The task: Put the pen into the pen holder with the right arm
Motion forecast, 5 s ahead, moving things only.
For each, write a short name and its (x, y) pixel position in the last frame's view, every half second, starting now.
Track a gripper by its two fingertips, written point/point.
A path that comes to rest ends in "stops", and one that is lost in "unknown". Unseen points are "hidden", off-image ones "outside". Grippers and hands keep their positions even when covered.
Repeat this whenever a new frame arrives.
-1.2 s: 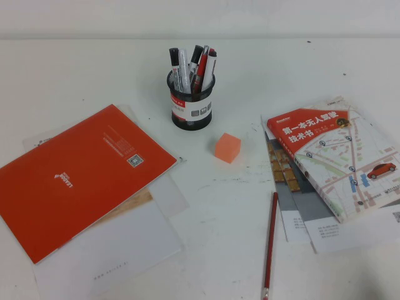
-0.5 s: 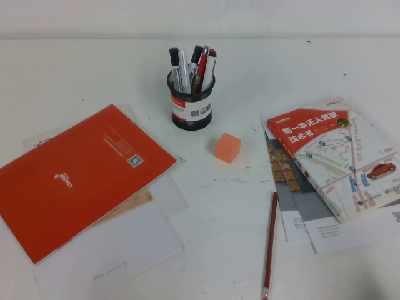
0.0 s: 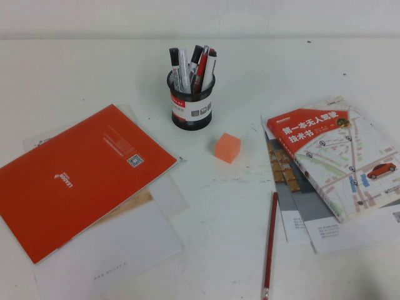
dark red pencil: (271, 247) (271, 247) (271, 247) (271, 247) (271, 247) (271, 247) (269, 247) (266, 247) (218, 146) (180, 54) (194, 45)
robot's right gripper: outside outside outside outside (369, 268)/(372, 268) (276, 235)/(307, 237) (257, 230)/(282, 232) (261, 234)/(270, 235) (217, 137)/(220, 137) (186, 34)/(188, 33) (188, 30)/(191, 30)

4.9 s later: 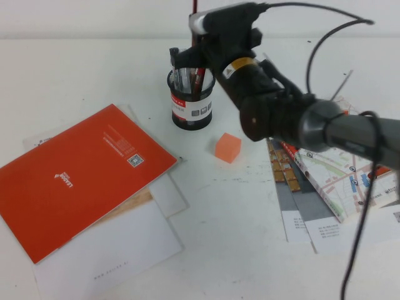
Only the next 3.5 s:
dark red pencil: (194, 45) hidden (193, 73) stops
robot's right gripper: (193, 21)/(195, 20) (176, 51)/(190, 48) (247, 26)/(247, 26) (328, 137)/(328, 137) outside outside outside outside

